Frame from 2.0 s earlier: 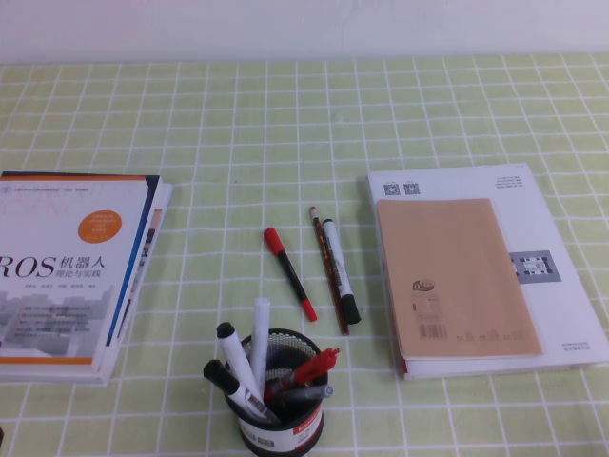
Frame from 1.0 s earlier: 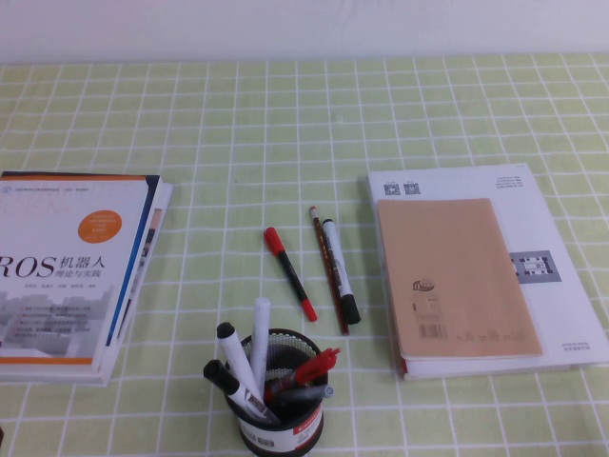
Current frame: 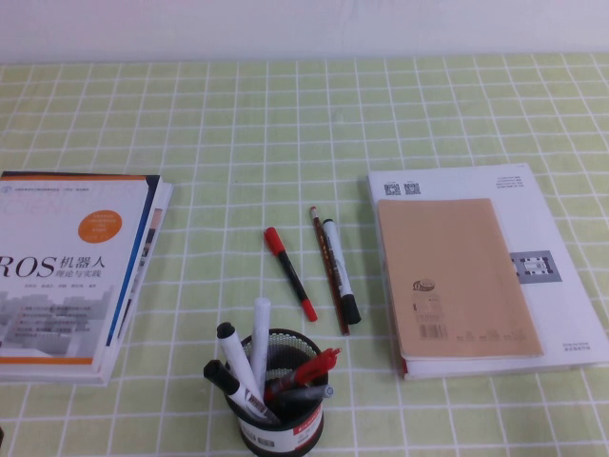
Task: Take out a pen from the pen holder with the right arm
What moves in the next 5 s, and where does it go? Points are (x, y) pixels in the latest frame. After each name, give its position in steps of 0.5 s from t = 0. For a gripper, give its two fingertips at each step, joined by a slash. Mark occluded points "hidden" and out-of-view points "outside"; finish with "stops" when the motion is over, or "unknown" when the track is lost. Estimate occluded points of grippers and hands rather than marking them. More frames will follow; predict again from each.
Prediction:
black robot gripper: outside outside outside (382, 343)/(394, 334) (383, 366)/(412, 340) (389, 396)/(427, 351) (356, 408)/(392, 363) (323, 421)/(357, 376) (297, 417)/(333, 374) (291, 414)/(328, 371) (289, 411)/(319, 375)

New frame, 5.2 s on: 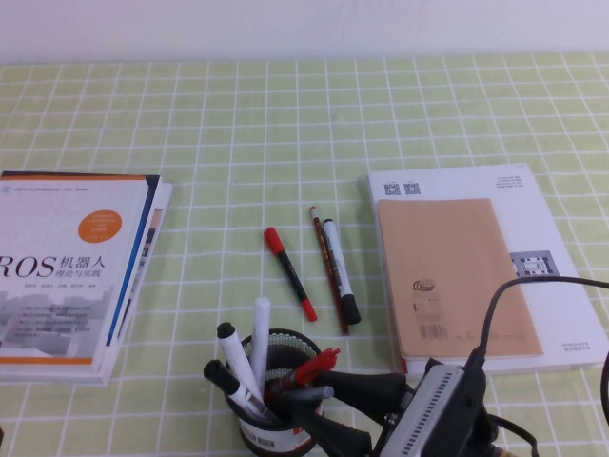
grey pen: (293, 397) (290, 407) (296, 374) (302, 339) (317, 296) (342, 275) (342, 271) (335, 270) (328, 269) stops
red gel pen: (298, 377) (295, 386) (289, 380) (285, 398) stops
black robot gripper: (290, 410)/(315, 378) (301, 399)/(314, 383) (313, 357)/(327, 343) (312, 309)/(328, 295) (308, 251)/(324, 240) (306, 213)/(322, 213) (301, 210)/(319, 210) (295, 215)/(316, 212) (289, 220)/(313, 215) (280, 203)/(308, 206) (379, 269)/(401, 267)

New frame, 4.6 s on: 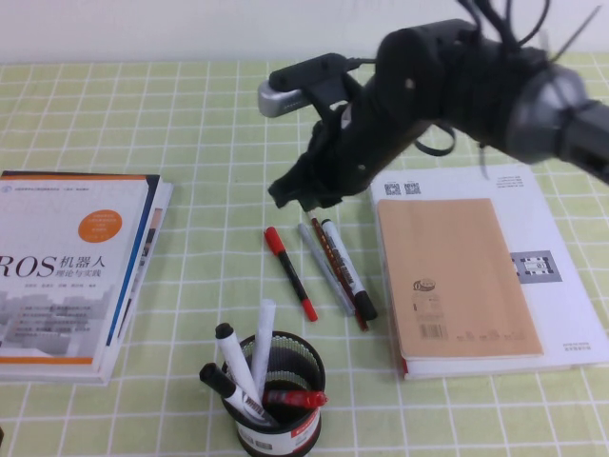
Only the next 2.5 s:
black robot gripper: (278, 199)/(307, 204) (404, 286)/(425, 283) (505, 356)/(519, 347) outside outside outside

